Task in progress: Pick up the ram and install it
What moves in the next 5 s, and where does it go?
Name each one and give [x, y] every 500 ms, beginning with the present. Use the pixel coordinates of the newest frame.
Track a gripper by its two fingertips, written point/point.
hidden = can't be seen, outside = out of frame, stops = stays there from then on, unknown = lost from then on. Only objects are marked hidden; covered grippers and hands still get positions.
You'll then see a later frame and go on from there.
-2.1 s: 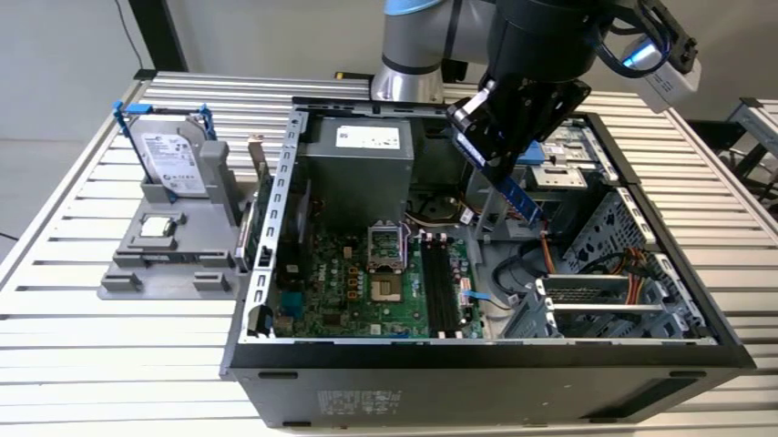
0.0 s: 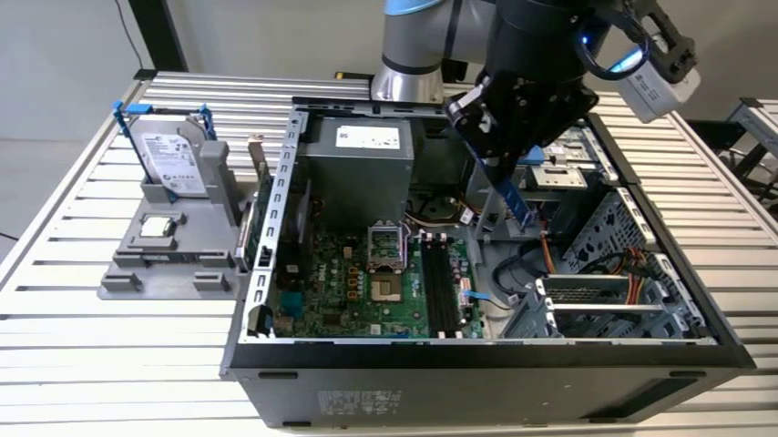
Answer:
blue RAM stick: [496, 178] [494, 181] [492, 183] [490, 186] [487, 191] [485, 199] [483, 206] [481, 211] [480, 215] [478, 219] [477, 224]
gripper: [497, 177]/[497, 177] [497, 178]/[497, 178] [493, 179]/[493, 179] [490, 182]/[490, 182] [488, 188]/[488, 188] [486, 195]/[486, 195] [484, 201]/[484, 201] [482, 205]/[482, 205] [481, 207]/[481, 207] [479, 213]/[479, 213] [477, 219]/[477, 219]

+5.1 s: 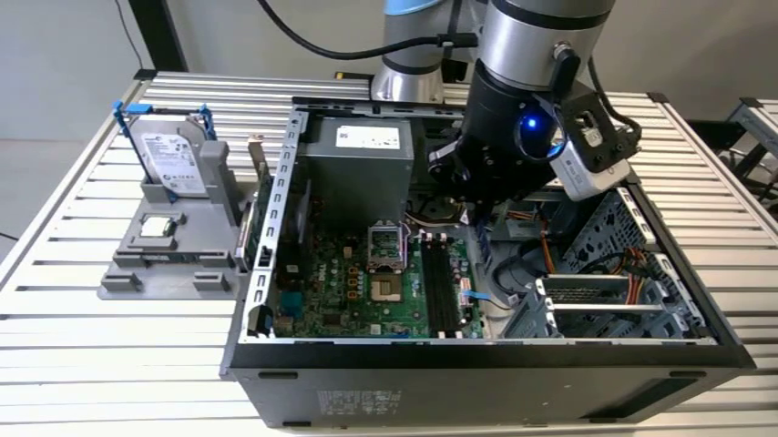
blue RAM stick: [477, 225] [474, 231] [472, 237] [469, 244] [467, 249] [463, 254] [460, 258] [458, 264] [457, 271] [456, 276] [454, 280]
gripper: [477, 220]/[477, 220] [474, 225]/[474, 225] [472, 230]/[472, 230] [470, 235]/[470, 235] [466, 245]/[466, 245] [464, 250]/[464, 250] [463, 254]/[463, 254] [462, 260]/[462, 260] [461, 268]/[461, 268] [459, 272]/[459, 272] [457, 277]/[457, 277]

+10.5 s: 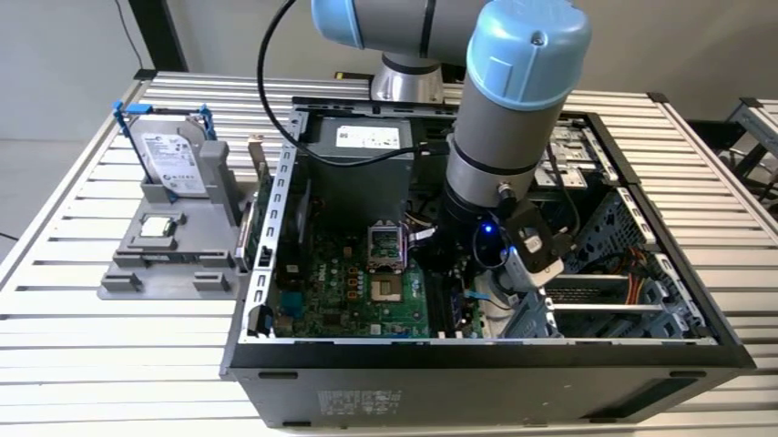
gripper: [489, 276]/[422, 279] [489, 276]/[423, 278] [495, 266]/[426, 269] [497, 261]/[427, 263] [461, 268]/[461, 268] stops

